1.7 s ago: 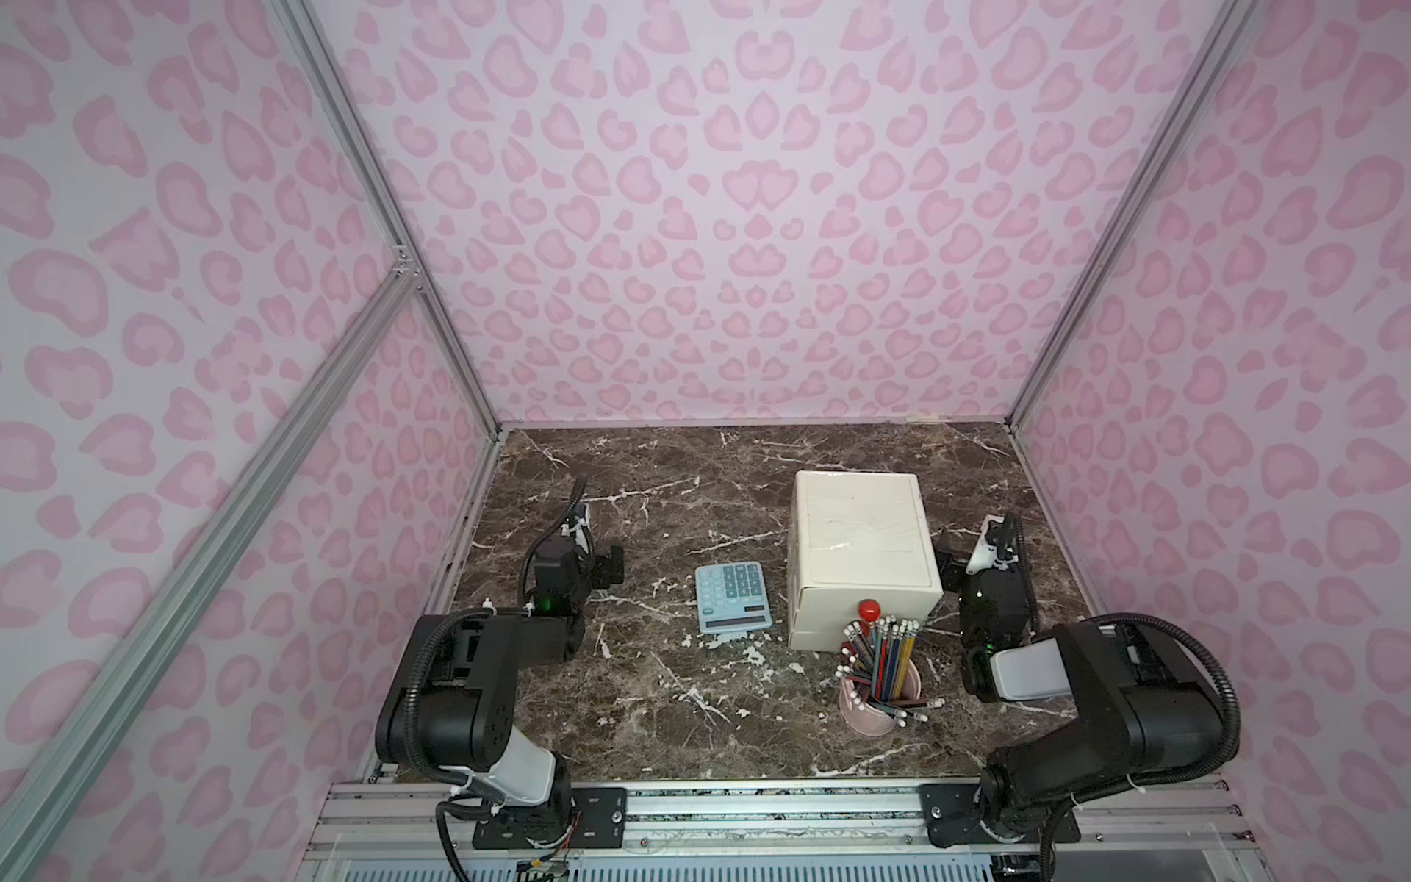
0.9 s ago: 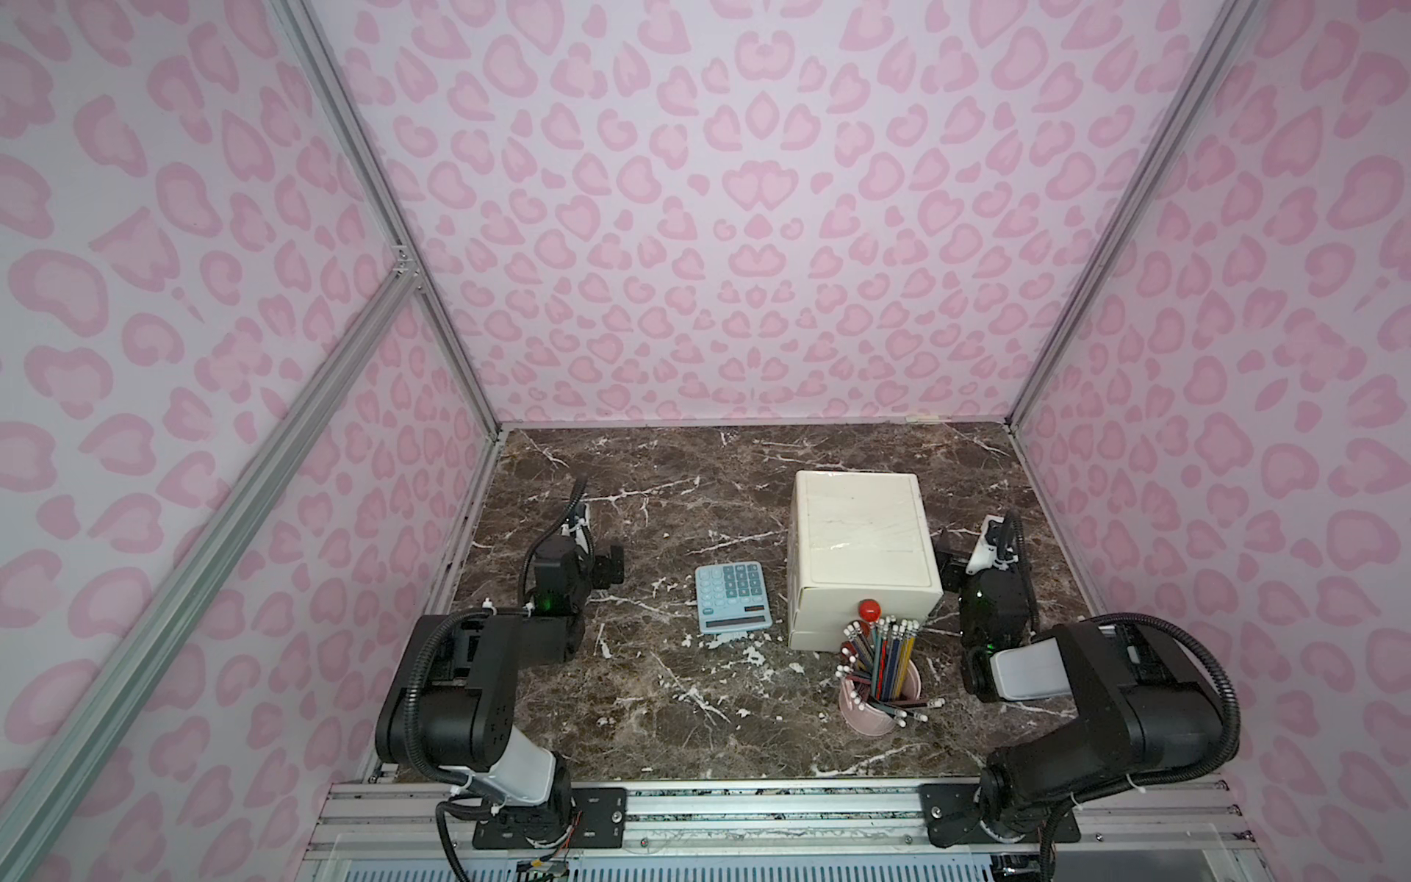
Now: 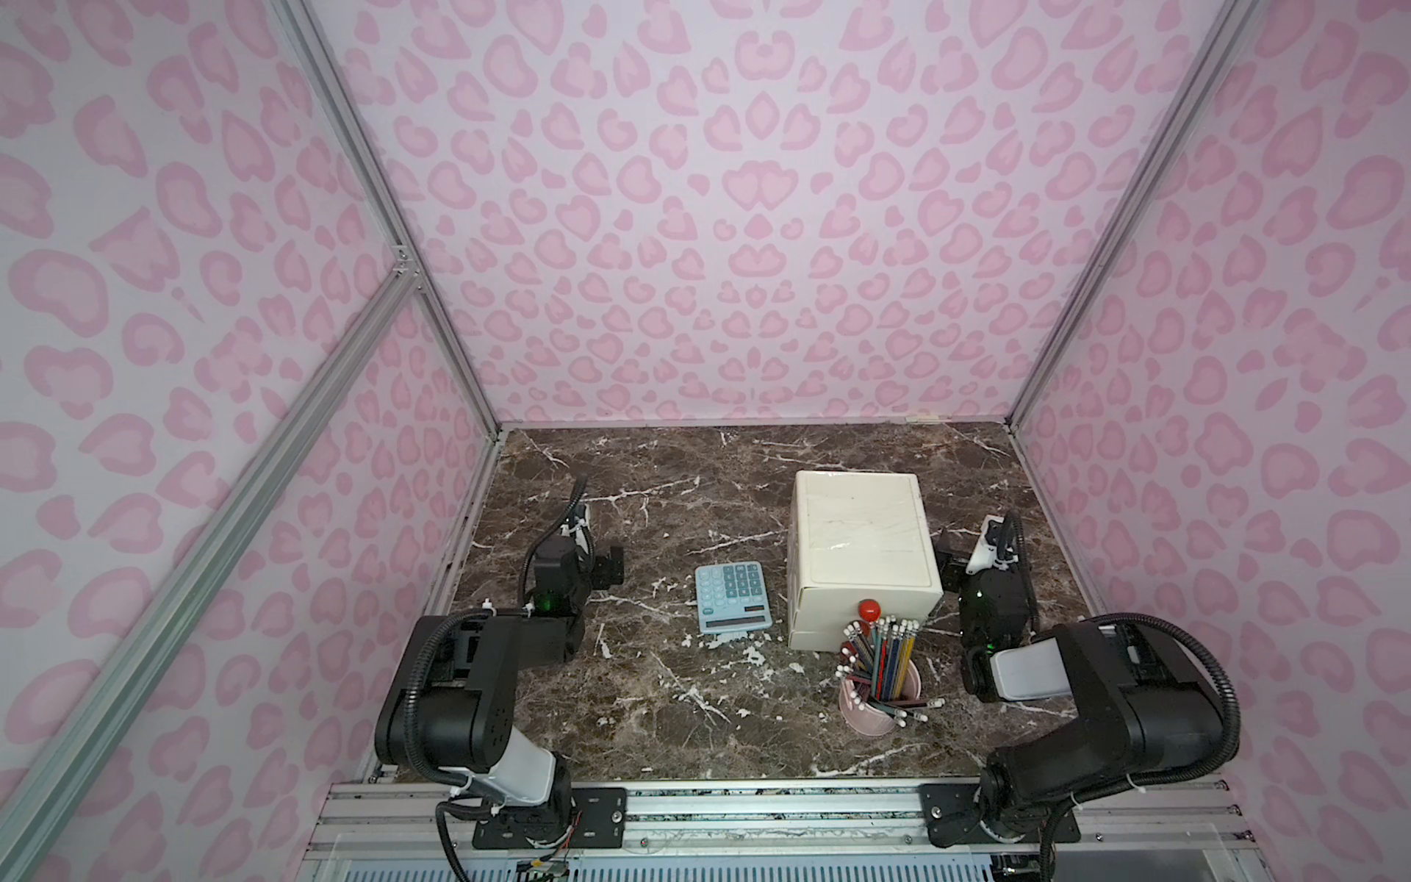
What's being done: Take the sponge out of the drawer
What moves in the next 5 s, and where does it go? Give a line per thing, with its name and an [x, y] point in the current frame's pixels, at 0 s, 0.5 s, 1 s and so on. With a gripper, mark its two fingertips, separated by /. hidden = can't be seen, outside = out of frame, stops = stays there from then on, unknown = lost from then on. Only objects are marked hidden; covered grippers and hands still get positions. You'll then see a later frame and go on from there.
cream drawer cabinet: [862, 560] [859, 560] [858, 560] [858, 560] [858, 560] [853, 559] [848, 559] [842, 558] [800, 542] [739, 510] [713, 483]
cream drawer with red knob: [864, 549] [862, 549] [860, 549] [860, 549] [860, 549] [855, 548] [850, 548] [844, 547] [802, 528] [739, 492] [714, 465]
light blue calculator: [732, 598] [732, 598] [732, 598] [732, 598] [732, 598] [731, 598] [731, 598] [730, 598] [699, 591] [653, 584] [634, 583]
robot's left gripper: [563, 540]/[615, 541] [565, 484]/[623, 488] [663, 501]/[711, 507] [714, 508]/[754, 504] [727, 556]/[774, 556] [701, 570]/[757, 584] [677, 535]/[732, 543] [763, 524]/[804, 536] [738, 514]/[776, 521] [680, 476]/[715, 475] [665, 447]/[698, 445]
robot's right gripper: [947, 532]/[1005, 544] [946, 502]/[1008, 514] [960, 472]/[1024, 486] [880, 484]/[930, 471] [913, 470]/[970, 471] [905, 480]/[957, 483] [887, 526]/[934, 529] [859, 542]/[899, 542] [813, 526]/[851, 522] [747, 483]/[781, 478] [724, 459]/[760, 457]

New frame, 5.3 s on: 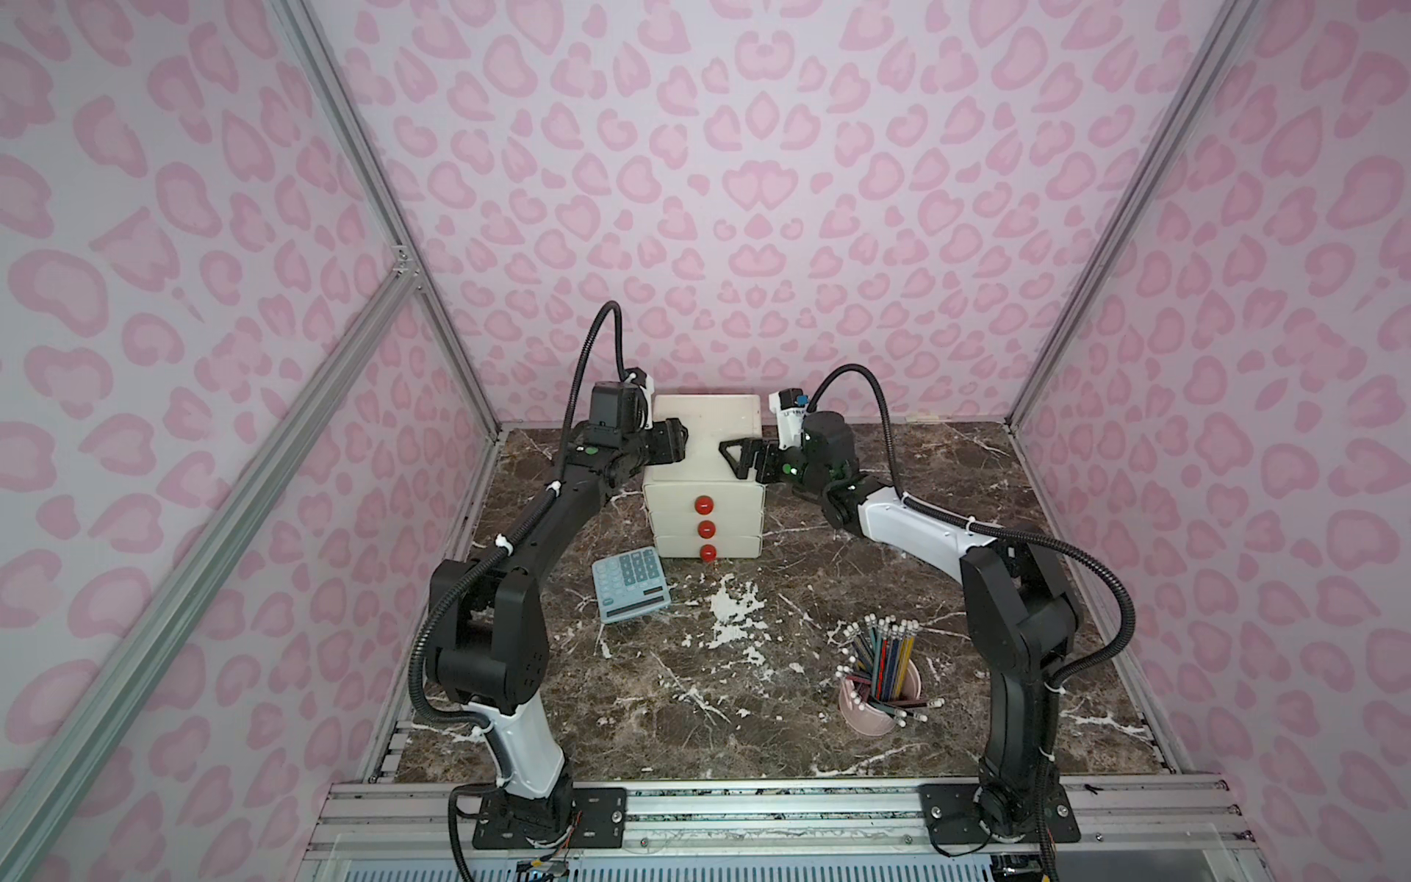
cream drawer cabinet: [703, 476] [701, 494] [701, 494] [701, 496] [701, 499] [702, 501] [703, 503] [705, 505] [688, 512] [680, 510] [671, 508]
cream drawer with red knob: [705, 459] [701, 474] [701, 474] [701, 477] [701, 481] [702, 484] [703, 485] [705, 485] [686, 492] [677, 490] [669, 488]
light blue calculator: [631, 584] [622, 591] hidden hidden hidden [611, 567] [591, 573] [591, 571] [591, 569] stops
robot's left gripper: [660, 439]/[693, 436] [627, 482]/[681, 480] [622, 587]/[679, 586] [599, 620]/[655, 614] [574, 588]/[627, 575] [576, 540]/[631, 522] [597, 535]/[650, 517] [602, 528]/[654, 509] [641, 487]/[688, 478] [630, 483]/[681, 472] [622, 511]/[671, 498]
robot's right gripper: [715, 454]/[752, 452] [718, 467]/[749, 458] [727, 465]/[756, 455] [731, 466]/[761, 456] [729, 468]/[759, 458] [716, 480]/[747, 468] [716, 484]/[749, 472] [715, 483]/[748, 472] [699, 487]/[729, 474] stops

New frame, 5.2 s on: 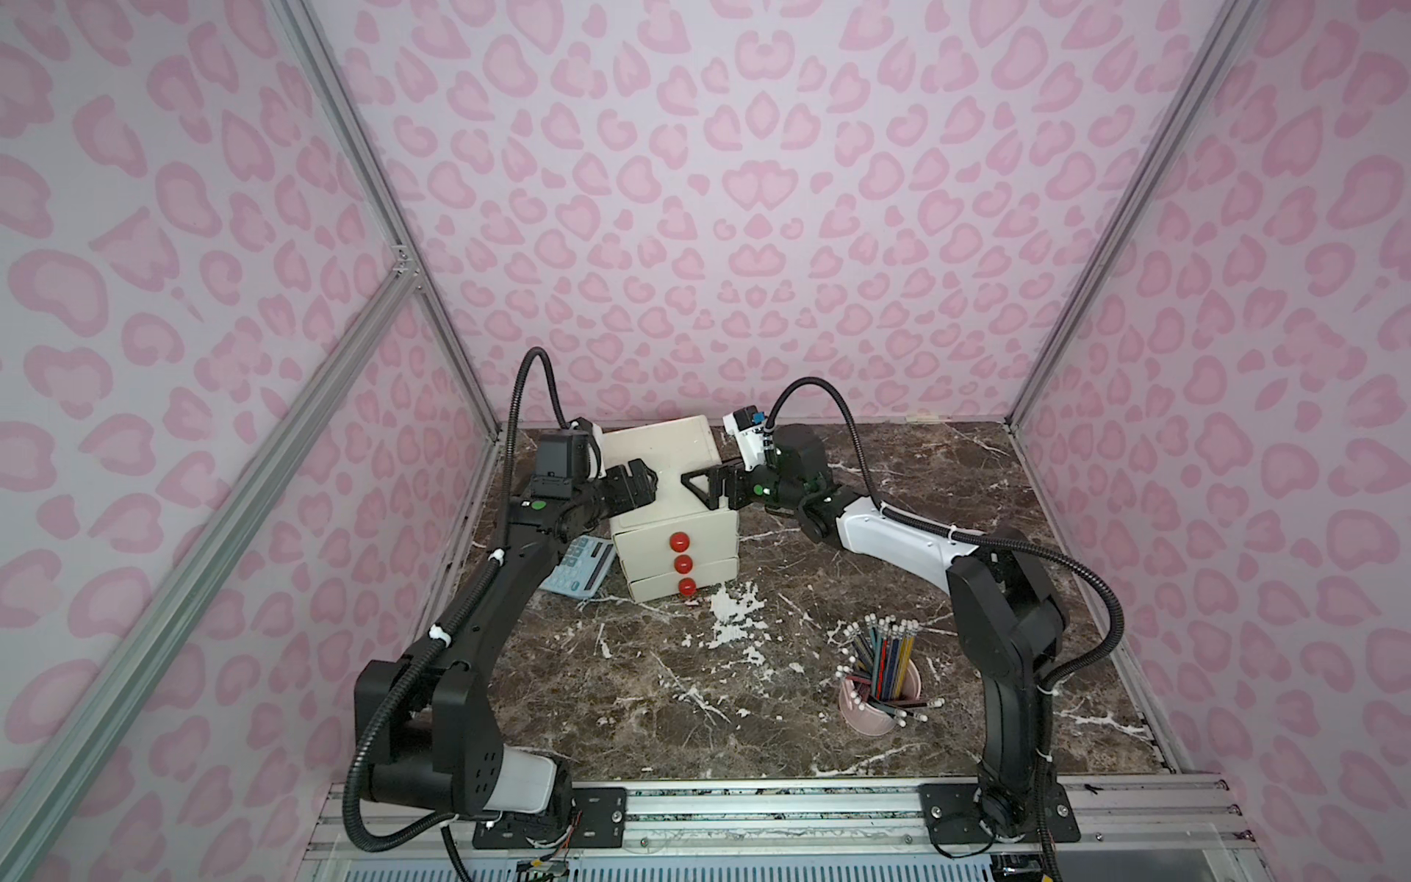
cream drawer cabinet: [668, 507] [652, 505] [637, 503] [633, 503] [637, 503] stops
cream drawer with red knob: [666, 487] [650, 485] [635, 482] [631, 482] [635, 483] [635, 483] [635, 483] [635, 483] [638, 479] [641, 474] [654, 481]
light blue calculator: [578, 567] [563, 570] [548, 574] stops
robot's left gripper: [614, 495]/[660, 479] [594, 461]/[637, 444] [567, 457]/[616, 441] [565, 475]/[616, 460] [566, 481]/[617, 465] [575, 475]/[625, 460] [584, 459]/[632, 446] [589, 455]/[636, 440] stops
robot's right gripper: [680, 489]/[713, 477] [655, 472]/[691, 461] [645, 476]/[676, 462] [656, 465]/[685, 445] [713, 492]/[751, 461] [705, 556]/[732, 517] [659, 541]/[683, 519] [651, 551]/[670, 539] [648, 526]/[667, 516] [656, 513]/[674, 503] [668, 518]/[681, 511]

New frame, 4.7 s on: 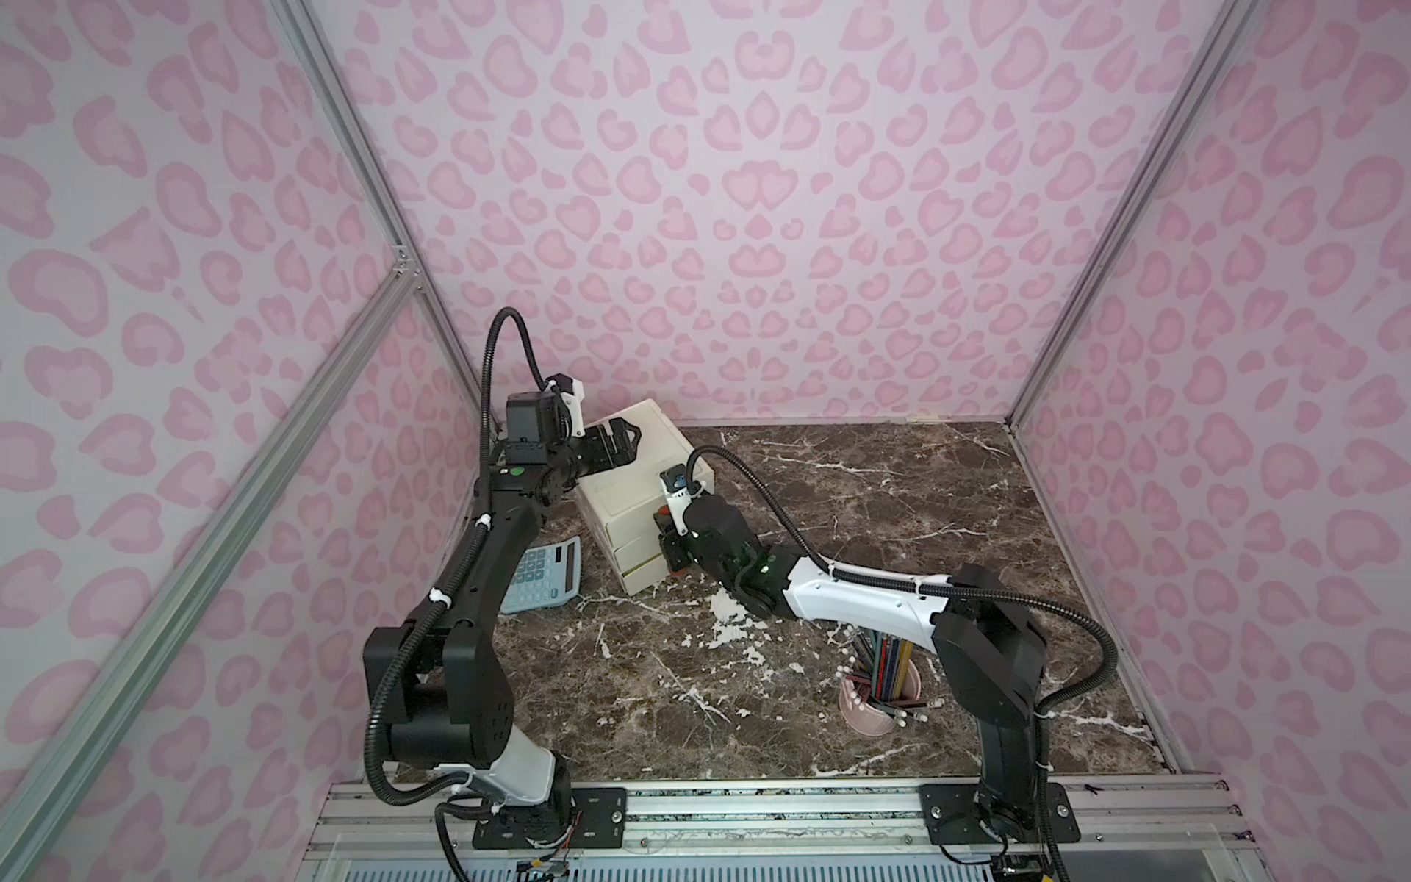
cream drawer with red knob: [642, 472] [661, 487] [686, 516] [698, 532] stops
green sponge: hidden [670, 501] [697, 523] [713, 535] [717, 536] [717, 536] [717, 536] [723, 528] [725, 520] [732, 502] [729, 481]
robot's right gripper: [658, 516]/[673, 507] [687, 527]/[700, 520] [723, 565]/[737, 558] [737, 570]/[753, 562] [742, 565]/[778, 545] [690, 487]/[714, 466] [667, 552]/[683, 534] [673, 555]/[691, 536] [693, 538]/[697, 534] [687, 507]/[689, 505] [696, 488]/[697, 487]

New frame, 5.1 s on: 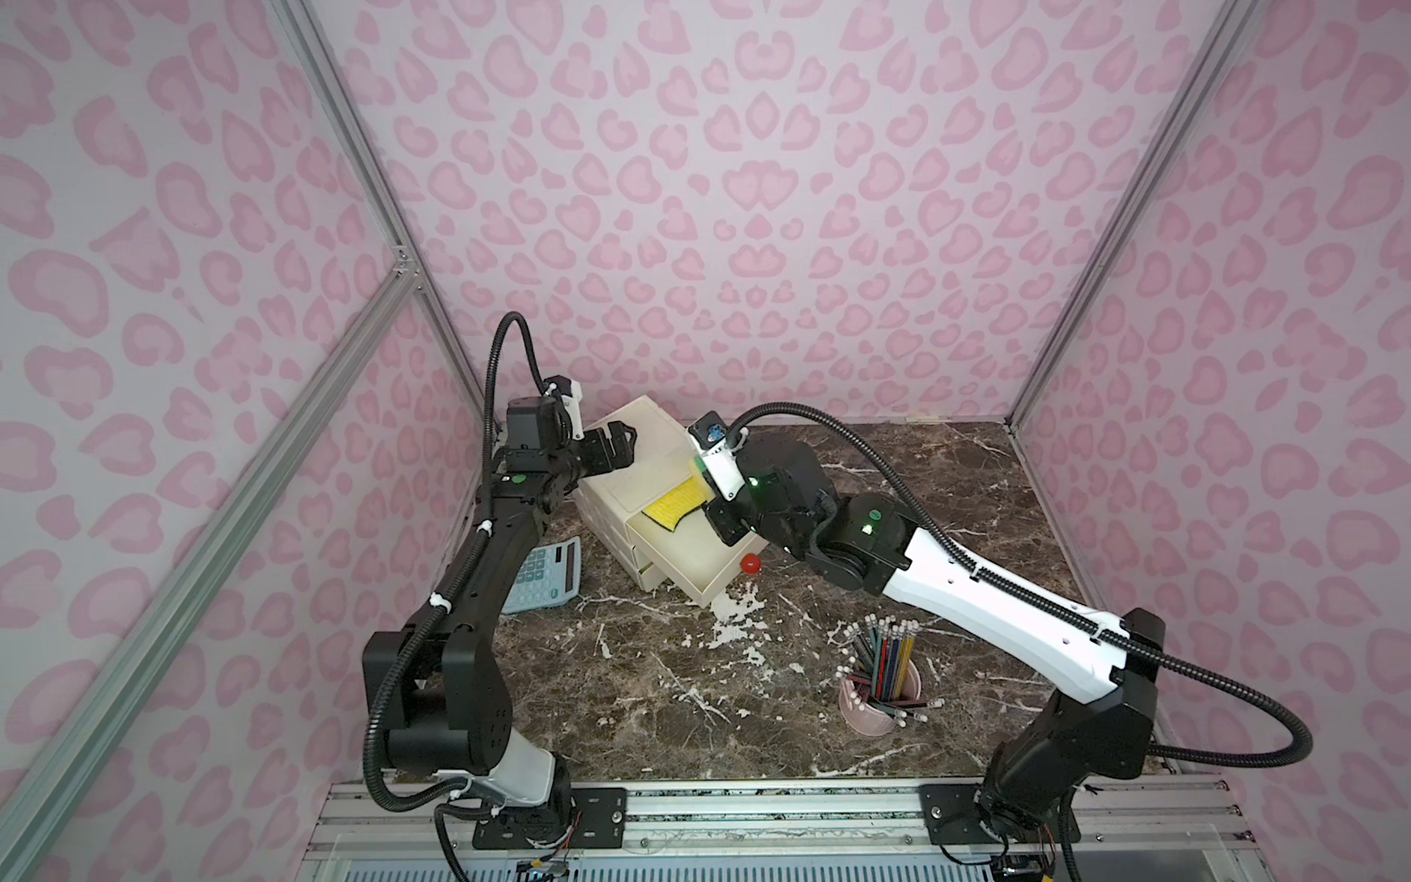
green sponge: [728, 476] hidden hidden [816, 562] [811, 564] [814, 566] [800, 562] stops
robot's right gripper: [708, 474]/[709, 473] [813, 447]/[814, 447] [790, 518]/[790, 518] [783, 560]/[784, 560] [776, 556]/[776, 556] [785, 569]/[786, 569] [767, 556]/[769, 557] [762, 545]/[782, 546] [796, 521]/[820, 523] [805, 516]/[828, 514] [815, 538]/[834, 536]

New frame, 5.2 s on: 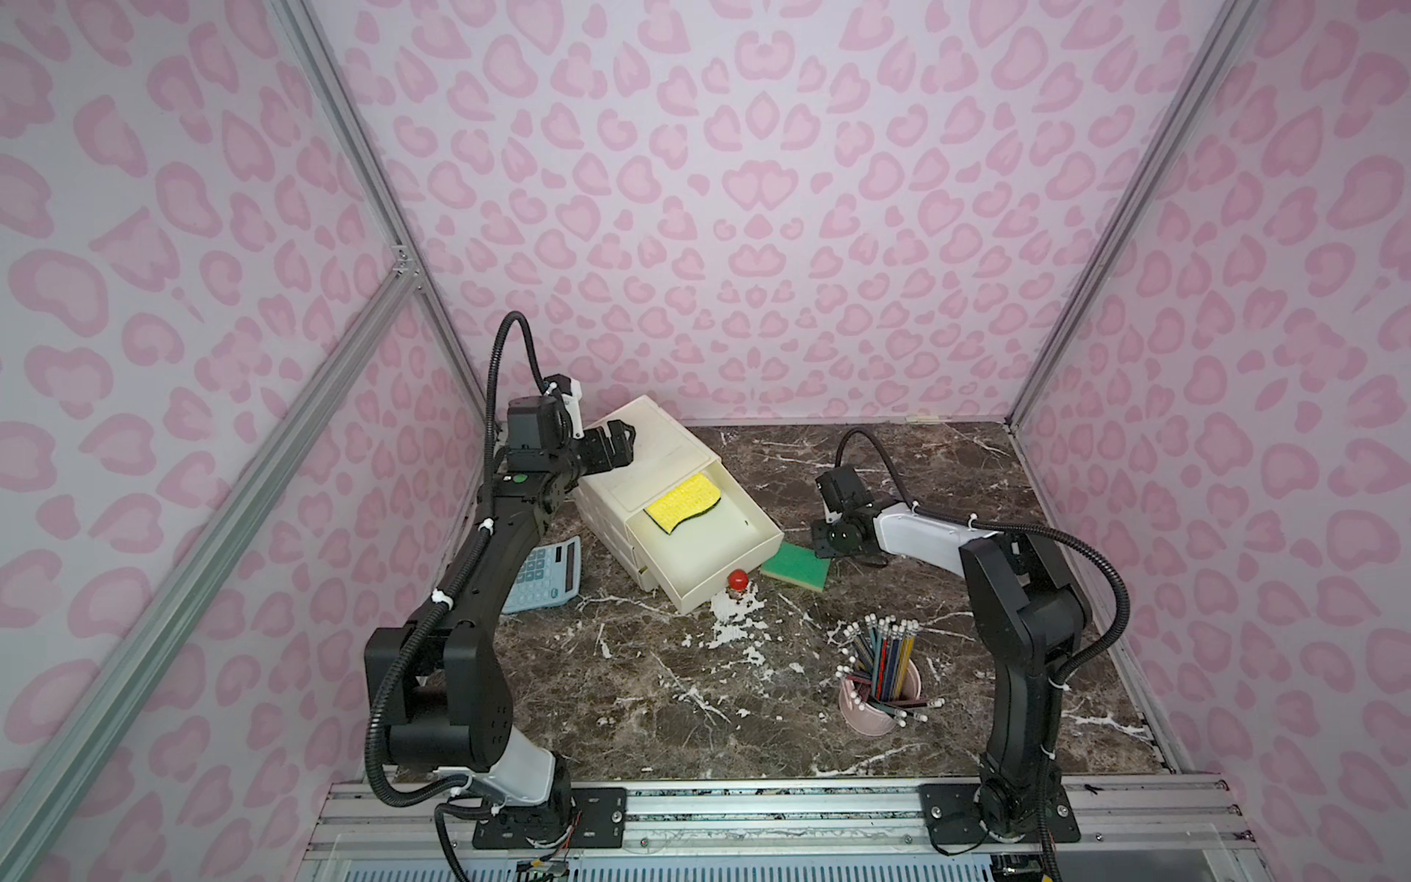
robot's right gripper: [819, 543]/[839, 540] [799, 515]/[819, 511] [784, 529]/[801, 523] [777, 539]/[793, 531] [784, 530]/[801, 521] [774, 453]/[795, 444] [711, 509]/[729, 499] [688, 515]/[711, 506] [692, 504]/[722, 497] [695, 497]/[724, 493] [695, 488]/[722, 487]

